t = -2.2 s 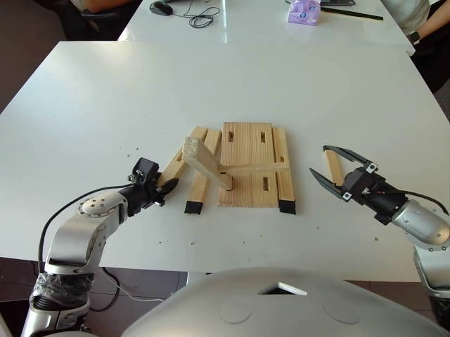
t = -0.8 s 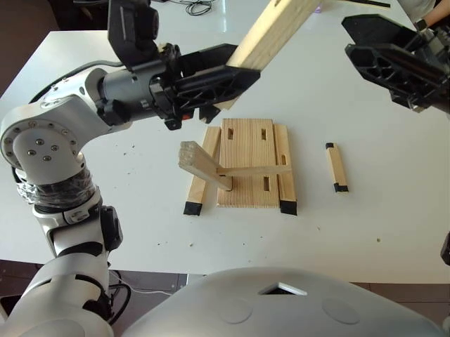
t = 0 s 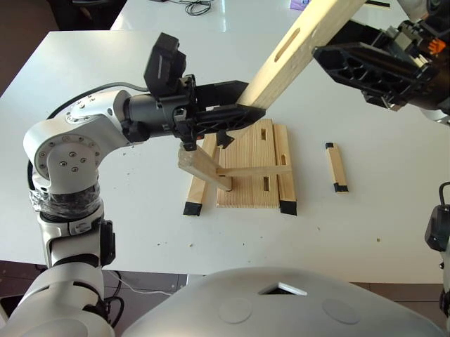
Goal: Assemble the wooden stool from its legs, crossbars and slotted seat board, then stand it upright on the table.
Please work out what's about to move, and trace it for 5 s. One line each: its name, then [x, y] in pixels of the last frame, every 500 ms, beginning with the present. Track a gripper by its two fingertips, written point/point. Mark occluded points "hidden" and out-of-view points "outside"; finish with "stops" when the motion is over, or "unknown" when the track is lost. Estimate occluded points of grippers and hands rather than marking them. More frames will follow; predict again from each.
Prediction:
wooden leg with rough end: [204, 165] [202, 166] [205, 166] [205, 166] [205, 166] [205, 166] [205, 166] [205, 166] [201, 166] [198, 166] [194, 166]
wooden leg with black tip: [293, 56] [296, 65] [306, 66] [309, 65] [316, 63] [324, 67] [341, 105] [333, 143] [321, 157] [315, 163] [309, 170]
left gripper: [251, 84]/[266, 112] [250, 94]/[264, 124] [252, 96]/[266, 127] [254, 95]/[268, 126] [254, 87]/[267, 116] [238, 67]/[250, 92] [196, 131]/[201, 162] [195, 164]/[197, 198] [206, 165]/[210, 199] [209, 161]/[213, 194] [208, 157]/[212, 188]
right gripper: [312, 51]/[318, 25] [301, 67]/[293, 36] [295, 65]/[287, 41] [297, 68]/[290, 44] [297, 74]/[293, 48] [291, 87]/[293, 63] [309, 122]/[314, 98] [305, 158]/[310, 135] [293, 171]/[298, 148] [288, 178]/[292, 155] [284, 185]/[287, 161]

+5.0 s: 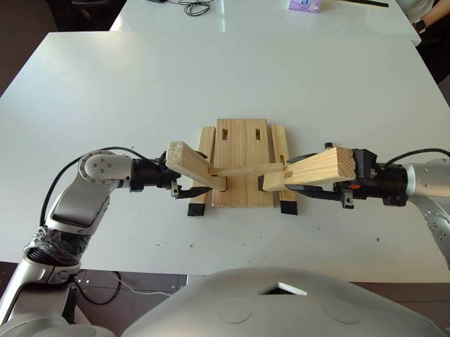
wooden leg with rough end: [194, 166] [196, 164] [198, 162] [201, 161] [202, 157] [199, 166] [194, 174] [193, 170] [191, 167] [189, 165] [186, 166]
thin wooden crossbar: [246, 169] [247, 166] [249, 164] [251, 161] [253, 160] [251, 171] [247, 177] [245, 174] [243, 172] [241, 169] [238, 169]
wooden leg with black tip: [309, 170] [309, 161] [310, 157] [310, 154] [310, 153] [306, 164] [302, 169] [300, 167] [296, 164] [293, 161] [290, 160]
left gripper: [208, 157]/[212, 188] [212, 160]/[215, 192] [215, 161]/[218, 193] [218, 164]/[220, 196] [218, 164]/[220, 197] [218, 166]/[218, 199] [218, 165]/[214, 198] [222, 146]/[219, 179] [233, 101]/[233, 136] [245, 57]/[247, 93] [269, 131]/[257, 159]
right gripper: [284, 185]/[287, 161] [285, 177]/[287, 154] [286, 173]/[288, 151] [288, 171]/[288, 149] [287, 171]/[288, 148] [284, 182]/[283, 160] [279, 187]/[278, 165] [277, 185]/[276, 163] [275, 182]/[273, 160] [272, 179]/[271, 157] [269, 179]/[267, 156]

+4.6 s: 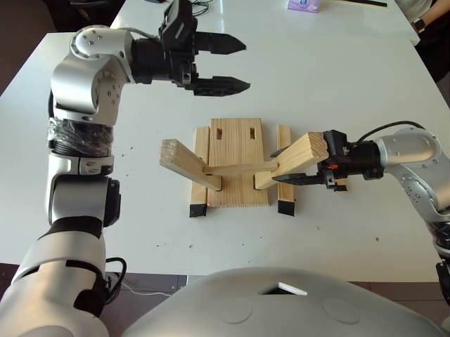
wooden leg with rough end: [188, 164] [185, 167] [184, 168] [183, 169] [181, 170] [181, 170] [180, 172] [180, 172] [182, 167] [185, 163] [187, 159]
thin wooden crossbar: [240, 168] [237, 169] [236, 170] [235, 172] [233, 173] [232, 174] [232, 175] [232, 175] [234, 171] [236, 167] [237, 164]
wooden leg with black tip: [292, 160] [289, 160] [288, 161] [287, 162] [284, 163] [283, 162] [284, 164] [284, 164] [285, 161] [286, 157] [287, 154]
left gripper: [247, 48]/[250, 85] [268, 135]/[258, 159] [265, 153]/[262, 160] [261, 167]/[258, 169] [260, 170]/[258, 173] [258, 152]/[256, 155] [245, 70]/[244, 74] [232, 10]/[232, 14] [222, 39]/[221, 42] [212, 68]/[210, 71] [197, 91]/[194, 92]
right gripper: [271, 178]/[270, 156] [268, 179]/[267, 156] [268, 179]/[266, 157] [267, 179]/[265, 157] [265, 181]/[262, 159] [264, 181]/[261, 158] [264, 183]/[262, 160] [265, 184]/[263, 161] [269, 183]/[268, 160] [273, 182]/[273, 158] [281, 177]/[285, 153]

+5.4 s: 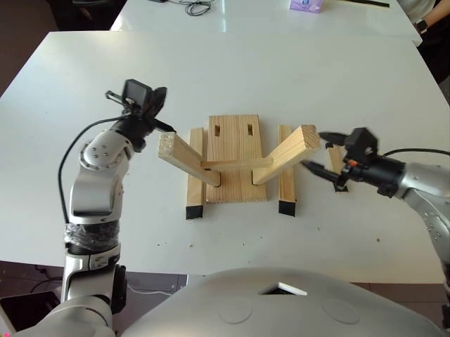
wooden leg with rough end: [187, 159] [188, 158] [188, 158] [188, 158] [191, 159] [195, 158] [196, 154] [197, 150] [193, 151] [190, 152] [188, 152]
wooden leg with black tip: [195, 173] [195, 173] [195, 173] [195, 173] [195, 173] [194, 173] [184, 174] [176, 174] stops
wooden leg with black tip: [285, 171] [285, 171] [285, 171] [285, 171] [285, 171] [285, 171] [285, 171] [287, 170] [296, 167] [304, 163] [309, 161]
left gripper: [167, 88]/[164, 88] [165, 138]/[168, 141] [162, 129]/[175, 132] [171, 111]/[188, 115] [153, 108]/[171, 112] [126, 117]/[144, 120] [153, 117]/[170, 123] [179, 117]/[195, 125] [200, 120]/[212, 130] [221, 123]/[230, 134] [231, 121]/[238, 134]
right gripper: [300, 161]/[319, 134] [326, 125]/[352, 126] [325, 126]/[357, 129] [305, 115]/[344, 119] [323, 118]/[365, 123] [357, 131]/[401, 136] [325, 125]/[367, 127] [299, 124]/[339, 121] [299, 138]/[333, 122] [298, 153]/[328, 122] [304, 102]/[333, 76]

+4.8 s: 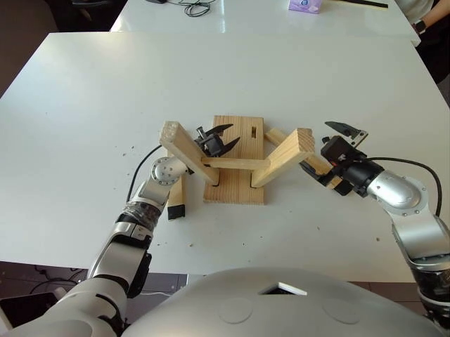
slotted wooden seat board: [237, 161] [237, 161] [237, 161] [236, 160] [236, 160] [236, 160] [236, 160] [237, 159] [237, 158] [229, 159] [214, 155]
wooden leg with rough end: [188, 152] [188, 152] [188, 152] [184, 150] [184, 150] [185, 151] [185, 151] [187, 151] [191, 152] [194, 157] [200, 160]
thin wooden crossbar: [236, 164] [236, 164] [236, 164] [233, 163] [233, 163] [233, 163] [233, 164] [235, 162] [238, 160] [238, 157] [236, 145]
wooden leg with black tip: [284, 157] [284, 157] [284, 157] [280, 158] [280, 158] [280, 159] [281, 159] [283, 156] [286, 152] [281, 141] [267, 114]
left gripper: [233, 124]/[240, 137] [226, 116]/[235, 128] [226, 110]/[236, 123] [227, 112]/[237, 128] [231, 116]/[240, 131] [235, 120]/[242, 134] [238, 124]/[245, 137] [242, 124]/[247, 137] [243, 128]/[249, 141] [241, 132]/[245, 145] [236, 131]/[238, 143]
right gripper: [298, 161]/[324, 123] [313, 13]/[347, 6] [290, 0]/[337, 0] [213, 105]/[250, 62] [228, 142]/[254, 106] [242, 180]/[258, 149] [257, 218]/[262, 193] [247, 214]/[253, 190] [253, 206]/[259, 183] [264, 192]/[272, 170] [262, 167]/[276, 150]

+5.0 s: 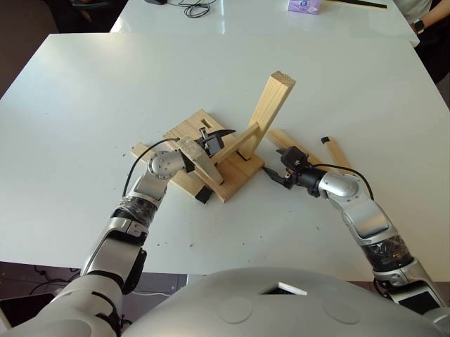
slotted wooden seat board: [214, 155] [219, 158] [224, 160] [226, 161] [226, 161] [225, 160] [227, 158] [229, 155] [229, 150] [229, 146] [228, 145]
wooden leg with rough end: [200, 160] [196, 163] [192, 165] [190, 166] [190, 165] [191, 163] [208, 162] [225, 158] [248, 148] [271, 135] [273, 134]
thin wooden crossbar: [236, 145] [236, 151] [236, 158] [237, 160] [236, 160] [235, 157] [247, 151] [257, 141] [266, 124] [270, 107] [269, 105]
wooden leg with black tip: [267, 114] [273, 125] [278, 136] [281, 140] [281, 138] [278, 134] [284, 123] [285, 112] [283, 96] [277, 80] [275, 79]
left gripper: [236, 131]/[238, 143] [244, 128]/[247, 141] [252, 125]/[256, 138] [246, 121]/[250, 129] [233, 116]/[234, 119] [230, 114]/[230, 117] [231, 114]/[232, 117] [232, 114]/[233, 117] [235, 115]/[235, 117] [238, 119]/[239, 122] [230, 112]/[230, 114]
right gripper: [262, 167]/[276, 150] [258, 185]/[270, 164] [255, 202]/[265, 178] [246, 200]/[255, 180] [237, 189]/[243, 179] [243, 192]/[244, 189] [251, 181]/[252, 178] [255, 166]/[256, 164] [261, 148]/[262, 145] [279, 145]/[280, 143] [252, 163]/[253, 161]

